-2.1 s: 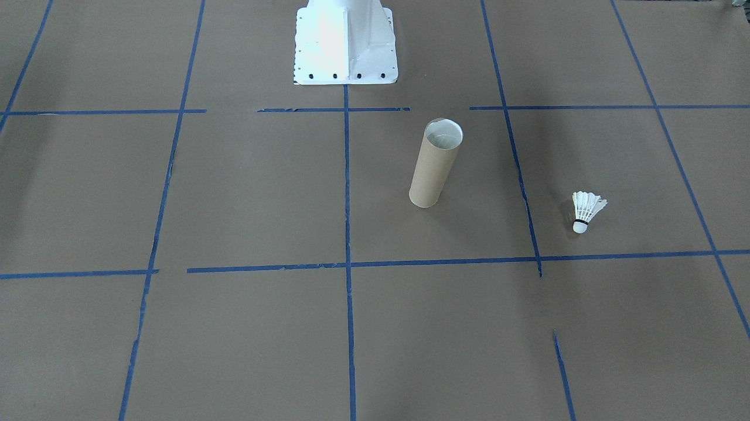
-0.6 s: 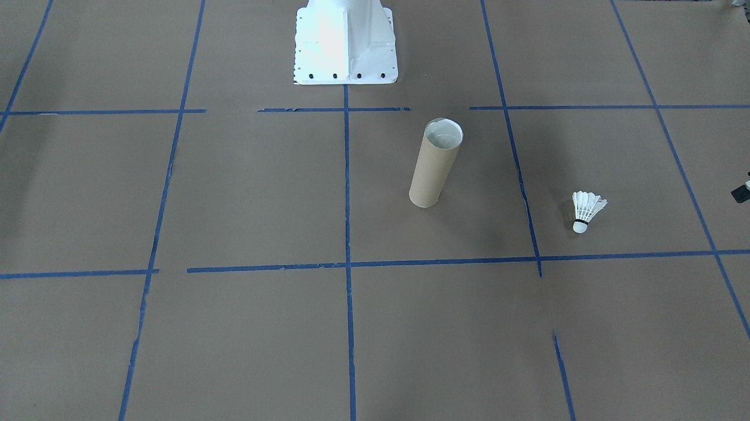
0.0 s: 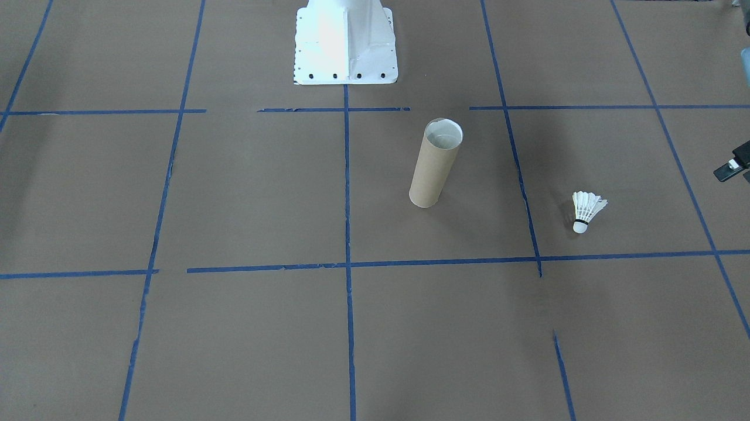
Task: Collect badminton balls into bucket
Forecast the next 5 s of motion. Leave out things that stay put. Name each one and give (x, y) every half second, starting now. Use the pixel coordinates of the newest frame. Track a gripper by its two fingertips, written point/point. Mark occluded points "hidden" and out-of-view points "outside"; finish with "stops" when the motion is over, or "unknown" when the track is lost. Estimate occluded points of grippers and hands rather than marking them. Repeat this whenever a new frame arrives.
white feather shuttlecock: (586, 209) (586, 209) (586, 209) (586, 209) (586, 209) (586, 209) (586, 207) (584, 197) (584, 178) (587, 140) (584, 107)
black two-finger gripper: (716, 174)/(721, 180) (665, 179)/(670, 184) (615, 183)/(619, 188) (577, 188)/(581, 192) (578, 196)/(582, 200) (578, 203)/(583, 207) (579, 206)/(584, 210) (580, 194)/(584, 198) (580, 173)/(585, 177) (580, 133)/(585, 138) (575, 98)/(580, 103)

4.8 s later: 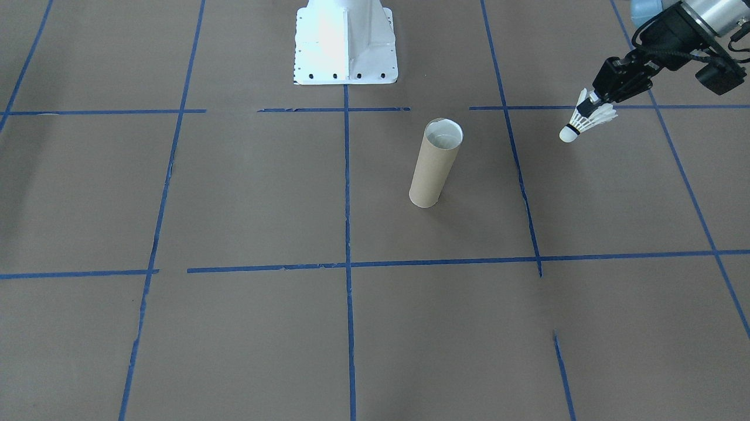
white feather shuttlecock: (588, 117) (576, 90) (564, 64) (538, 54) (502, 64) (470, 83) (465, 99) (468, 114) (468, 122) (463, 117) (457, 114)
black two-finger gripper: (580, 109)/(585, 113) (566, 81)/(571, 86) (552, 53)/(557, 58) (523, 41)/(529, 46) (485, 54)/(490, 56) (452, 79)/(456, 79) (447, 95)/(452, 96) (450, 109)/(456, 111) (451, 118)/(457, 120) (447, 113)/(453, 115) (441, 108)/(449, 111)

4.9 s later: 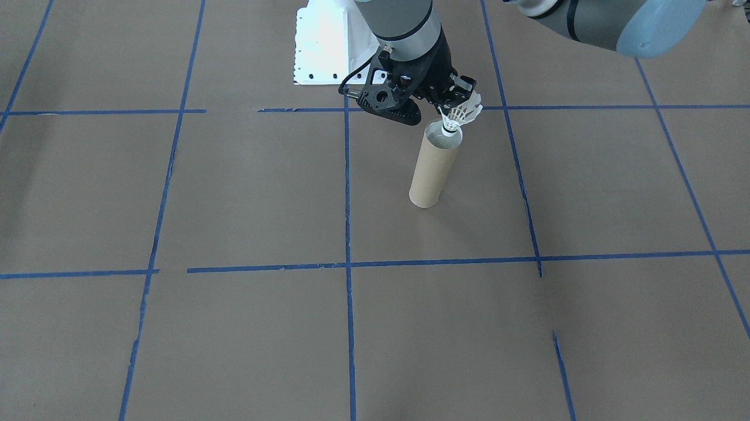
white feather shuttlecock: (458, 112) (449, 126) (443, 134) stops
black two-finger gripper: (443, 109)/(449, 111) (427, 105)/(452, 112) (431, 112)/(471, 125) (470, 141)/(522, 162) (519, 174)/(581, 200) (616, 222)/(682, 244) outside outside outside outside outside

